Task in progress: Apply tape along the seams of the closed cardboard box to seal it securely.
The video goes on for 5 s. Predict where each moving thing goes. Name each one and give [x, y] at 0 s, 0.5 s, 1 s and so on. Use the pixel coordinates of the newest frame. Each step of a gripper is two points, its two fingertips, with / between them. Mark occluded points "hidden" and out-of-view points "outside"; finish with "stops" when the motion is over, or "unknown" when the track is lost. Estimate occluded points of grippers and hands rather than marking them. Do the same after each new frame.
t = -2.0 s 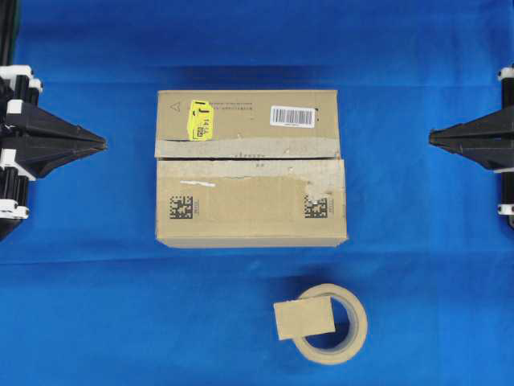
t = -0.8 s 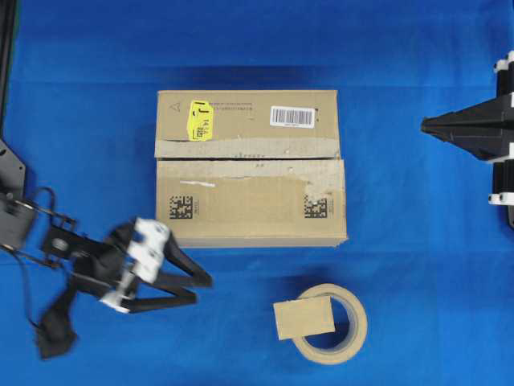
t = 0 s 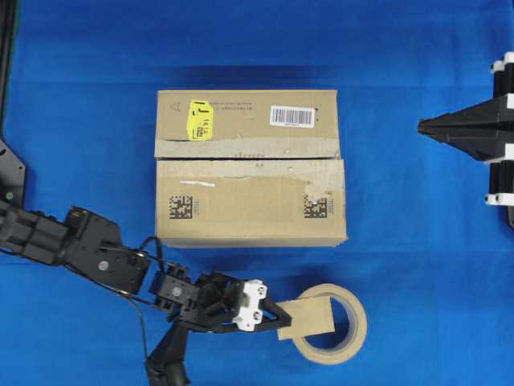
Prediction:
tan tape strip: [304, 318] [304, 318] [307, 319] [284, 294] [260, 219] [256, 170] [249, 157] [245, 158] stops
robot's left gripper: [291, 328]/[267, 329] [287, 325]/[276, 325] [283, 327]/[281, 327] [275, 306]/[273, 306] [248, 228]/[247, 228] [251, 165]/[250, 166] [245, 158]/[243, 160] [229, 168]/[227, 169] stops
robot's right gripper: [434, 139]/[433, 121] [429, 141]/[428, 123] [426, 143]/[425, 125] [424, 144]/[423, 126] [423, 145]/[422, 127] [423, 145]/[422, 127] [422, 142]/[421, 124] [417, 144]/[417, 126] [405, 145]/[405, 128] [328, 150]/[328, 124] [267, 162]/[269, 117]

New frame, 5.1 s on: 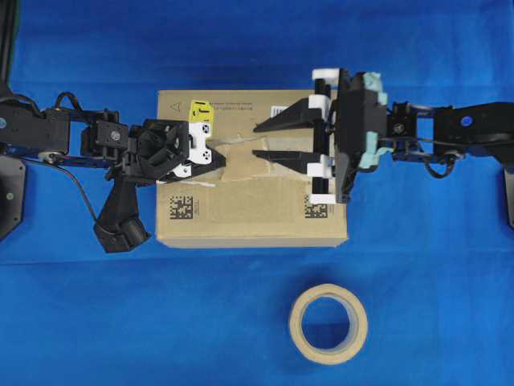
tan tape strip: [243, 160] [243, 160] [242, 160] [241, 160] [239, 160] [237, 160] [231, 157] stops
robot's left gripper: [226, 166]/[224, 167] [226, 166]/[223, 167] [226, 166]/[223, 167] [224, 161]/[221, 162] [224, 162]/[212, 166] [232, 159]/[203, 168] [223, 149]/[194, 159] [216, 149]/[187, 159] [207, 140]/[184, 158] [190, 140]/[190, 149] [215, 149]/[215, 153]
robot's right gripper: [265, 164]/[267, 119] [256, 173]/[258, 132] [258, 176]/[260, 136] [258, 175]/[260, 135] [258, 175]/[260, 135] [259, 175]/[261, 135] [261, 175]/[264, 136] [262, 175]/[264, 136] [274, 171]/[277, 130] [261, 136]/[262, 120] [235, 139]/[236, 124]

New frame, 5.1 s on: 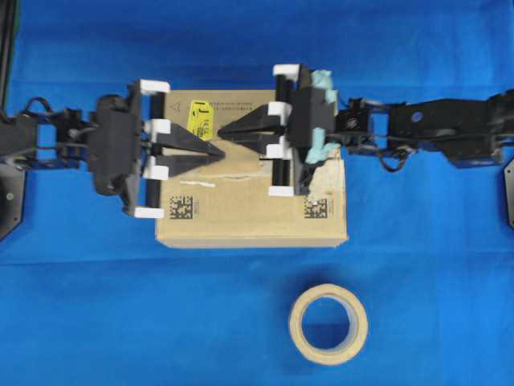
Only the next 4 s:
robot's left gripper: [224, 152]/[224, 155] [238, 153]/[238, 156] [209, 160]/[209, 163] [196, 160]/[196, 163] [226, 144]/[226, 147] [244, 171]/[244, 175] [213, 178]/[214, 180] [195, 180]/[196, 183] [195, 175]/[195, 178]
robot's right gripper: [229, 142]/[230, 127] [226, 149]/[227, 135] [249, 162]/[250, 148] [275, 167]/[277, 154] [260, 153]/[262, 138] [226, 162]/[228, 148] [250, 180]/[252, 167] [267, 183]/[269, 170] [287, 177]/[288, 162]

